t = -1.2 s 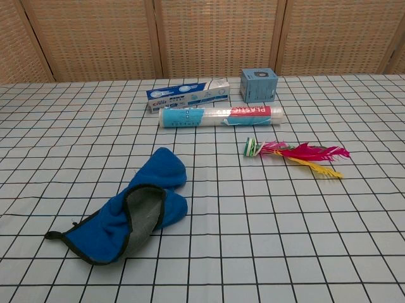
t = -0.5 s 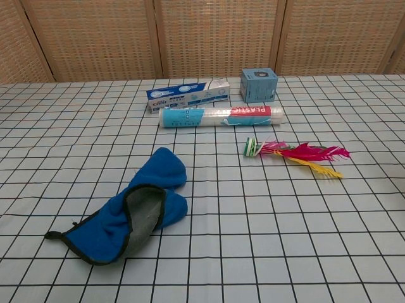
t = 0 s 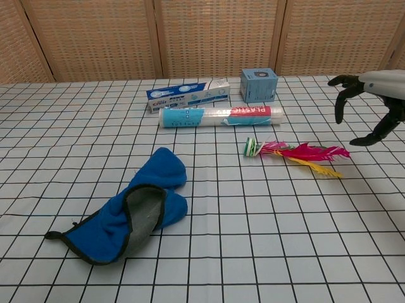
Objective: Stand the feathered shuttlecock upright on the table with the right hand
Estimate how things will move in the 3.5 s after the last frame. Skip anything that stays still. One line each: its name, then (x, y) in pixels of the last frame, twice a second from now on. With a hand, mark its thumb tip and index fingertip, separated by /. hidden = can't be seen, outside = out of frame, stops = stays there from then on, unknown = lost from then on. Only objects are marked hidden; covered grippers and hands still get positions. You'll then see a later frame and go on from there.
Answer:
colorful feathered shuttlecock: (296, 153) (296, 153) (296, 152) (300, 141) (316, 123) (331, 124) (336, 130) (337, 129)
right robot hand: (351, 143)/(339, 122) (330, 151)/(321, 142) (330, 151)/(326, 145) (334, 131)/(332, 127) (336, 101)/(334, 97) (340, 106)/(324, 88) (346, 128)/(304, 80) outside

